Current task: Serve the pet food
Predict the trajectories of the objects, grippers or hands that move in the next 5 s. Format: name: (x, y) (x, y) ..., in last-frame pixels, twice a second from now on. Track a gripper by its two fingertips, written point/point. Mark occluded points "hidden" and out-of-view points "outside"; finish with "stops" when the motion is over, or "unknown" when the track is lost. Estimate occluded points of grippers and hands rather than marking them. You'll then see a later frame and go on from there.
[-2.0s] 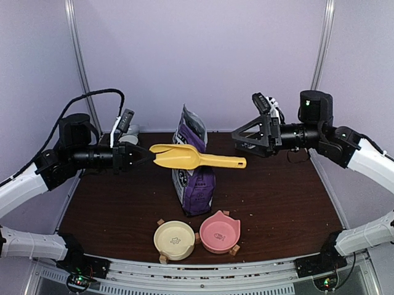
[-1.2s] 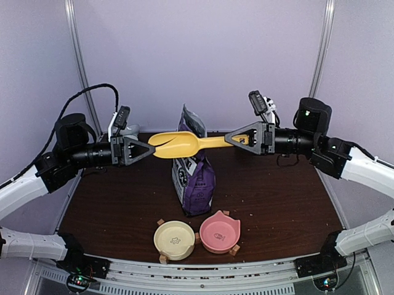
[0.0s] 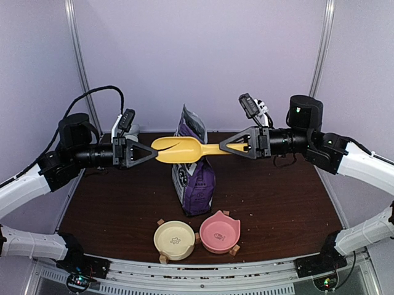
yellow plastic scoop: (191, 149) (192, 151) (215, 112) (245, 100) (249, 112) (238, 119) (227, 126) (210, 136) (201, 145) (197, 151) hidden
purple and silver pet food bag: (193, 167) (193, 167) (193, 167) (193, 167) (190, 167) (176, 170) (161, 173) (163, 175) (170, 176) (181, 180) (190, 184)
robot's left gripper: (157, 153)/(157, 153) (158, 154)/(158, 154) (152, 133)/(160, 129) (178, 132)/(192, 128) (182, 128)/(195, 125) (159, 131)/(159, 131) (153, 132)/(153, 132) (179, 141)/(179, 141) (179, 140)/(179, 140) (202, 149)/(202, 149) (152, 151)/(167, 152)
robot's right gripper: (220, 146)/(219, 147) (220, 150)/(220, 150) (235, 120)/(237, 121) (260, 104)/(264, 105) (264, 116)/(269, 116) (264, 118)/(269, 117) (250, 127)/(255, 126) (219, 143)/(224, 142) (222, 145)/(228, 144) (204, 163)/(211, 162) (213, 169)/(219, 167)

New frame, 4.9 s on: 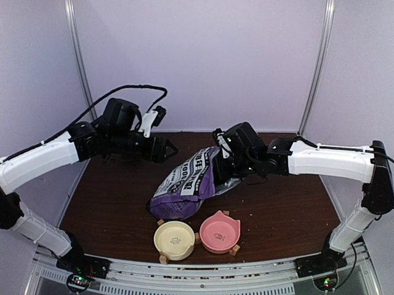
yellow plastic scoop: hidden hidden hidden hidden (190, 193) (188, 191) (195, 182) (199, 171) (201, 167) (208, 155) (212, 147)
purple and silver pet food bag: (190, 184) (191, 184) (192, 183) (190, 183) (186, 189) (185, 187) (185, 184) (180, 179) (180, 178) (176, 178) (173, 175)
robot's left gripper: (163, 147)/(177, 151) (153, 186)/(166, 184) (167, 185)/(169, 184) (167, 186)/(167, 186) (167, 185)/(167, 185) (163, 181)/(163, 181) (150, 160)/(161, 159) (174, 131)/(189, 135) (185, 150)/(193, 154) (176, 147)/(176, 147) (170, 142)/(171, 142)
robot's right gripper: (212, 168)/(218, 166) (214, 168)/(219, 166) (215, 168)/(220, 166) (209, 172)/(214, 169) (202, 190)/(206, 187) (197, 187)/(201, 187) (205, 173)/(208, 175) (210, 163)/(212, 166) (214, 160)/(216, 165) (231, 151)/(232, 156) (237, 143)/(236, 149)

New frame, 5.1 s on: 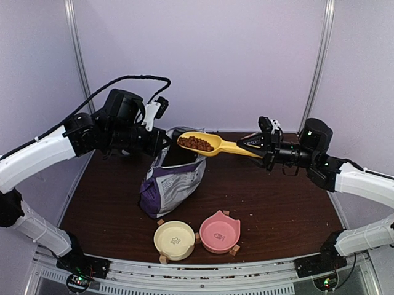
yellow plastic scoop: (213, 145) (213, 155) (197, 199) (202, 212) (207, 222) (208, 219) (205, 217) (201, 216) (207, 194) (228, 148) (211, 145)
purple and silver pet food bag: (172, 175) (164, 168) (161, 166) (161, 166) (161, 166) (161, 166) (161, 166) (161, 166) (161, 164) (167, 149) (174, 166)
robot's left gripper: (169, 141)/(169, 141) (154, 133)/(154, 133) (147, 135)/(147, 135) (148, 136)/(148, 136) (148, 136)/(148, 136) (149, 137)/(149, 137) (150, 137)/(150, 137) (150, 137)/(150, 137) (148, 131)/(148, 131) (160, 118)/(160, 118) (176, 147)/(176, 147)
robot's right gripper: (238, 143)/(237, 149) (241, 152)/(239, 158) (226, 192)/(226, 196) (221, 214)/(224, 216) (222, 213)/(226, 215) (222, 208)/(225, 209) (216, 208)/(221, 208) (208, 207)/(213, 205) (218, 186)/(224, 185) (246, 141)/(250, 142) (228, 143)/(232, 143)

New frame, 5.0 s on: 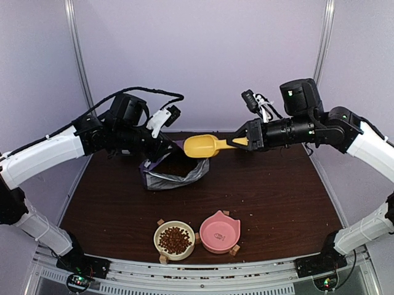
yellow plastic scoop: (211, 145) hidden hidden hidden hidden hidden hidden (160, 191) (156, 194) (158, 186) (160, 182)
purple and silver pet food bag: (174, 166) (178, 171) (180, 176) (176, 179) (173, 180) (172, 178) (171, 175) (167, 178) (157, 182) (152, 184) (150, 182)
robot's left gripper: (176, 147)/(176, 147) (181, 149)/(181, 149) (197, 158)/(197, 158) (199, 162)/(199, 162) (161, 148)/(178, 153) (122, 179)/(138, 174) (138, 176)/(139, 175) (137, 175)/(137, 175) (129, 173)/(139, 170) (146, 148)/(160, 154) (151, 165)/(165, 174)
robot's right gripper: (228, 141)/(233, 142) (224, 158)/(230, 157) (205, 166)/(211, 164) (196, 173)/(201, 172) (198, 179)/(203, 178) (198, 178)/(204, 177) (188, 176)/(194, 174) (177, 182)/(182, 180) (165, 191)/(169, 190) (167, 181)/(171, 182) (168, 175)/(172, 177)

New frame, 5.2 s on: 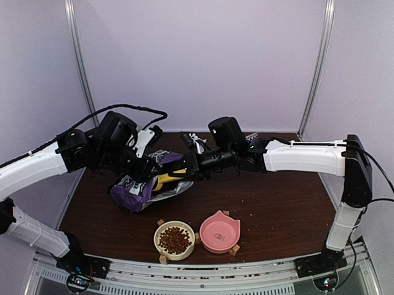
yellow plastic scoop: (161, 181) (166, 175) (172, 166) (181, 158) (197, 157) (201, 182) (206, 207) (207, 222) (205, 224) (201, 220) (200, 217)
purple and silver pet food bag: (150, 181) (147, 178) (144, 177) (142, 175) (141, 170) (142, 169) stops
robot's left gripper: (153, 166)/(160, 171) (144, 161)/(145, 161) (138, 155)/(138, 155) (134, 151)/(134, 151) (133, 145)/(134, 146) (137, 145)/(137, 145) stops
robot's right gripper: (170, 173)/(174, 175) (184, 170)/(186, 173) (198, 162)/(199, 167) (204, 152)/(203, 158) (225, 153)/(223, 159) (235, 195)/(236, 198) (229, 209)/(231, 212) (225, 213)/(227, 215) (220, 215)/(224, 216) (215, 209)/(218, 210) (215, 205)/(219, 204)

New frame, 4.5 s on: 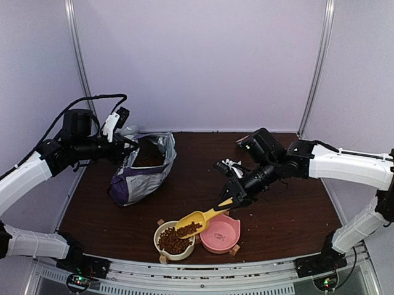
yellow plastic scoop: (201, 220) (200, 217) (201, 205) (207, 161) hidden hidden hidden (183, 188) (192, 180) (198, 173) (201, 162)
purple and silver pet food bag: (143, 168) (143, 168) (145, 170) (154, 180) (165, 183) (168, 184) (169, 186) (169, 188) (167, 187) (164, 185) (161, 184)
robot's left gripper: (138, 145)/(138, 145) (138, 145)/(138, 145) (139, 147)/(139, 147) (157, 165)/(157, 165) (179, 171)/(179, 171) (186, 166)/(186, 166) (190, 167)/(190, 167) (186, 169)/(186, 169) (177, 165)/(177, 165) (168, 161)/(168, 161) (161, 157)/(161, 157)
robot's right gripper: (214, 209)/(218, 210) (215, 204)/(219, 204) (213, 203)/(217, 200) (228, 152)/(232, 150) (202, 172)/(208, 170) (183, 181)/(189, 180) (178, 189)/(182, 188) (184, 188)/(188, 188) (208, 173)/(210, 176) (220, 167)/(220, 172) (229, 156)/(227, 161)

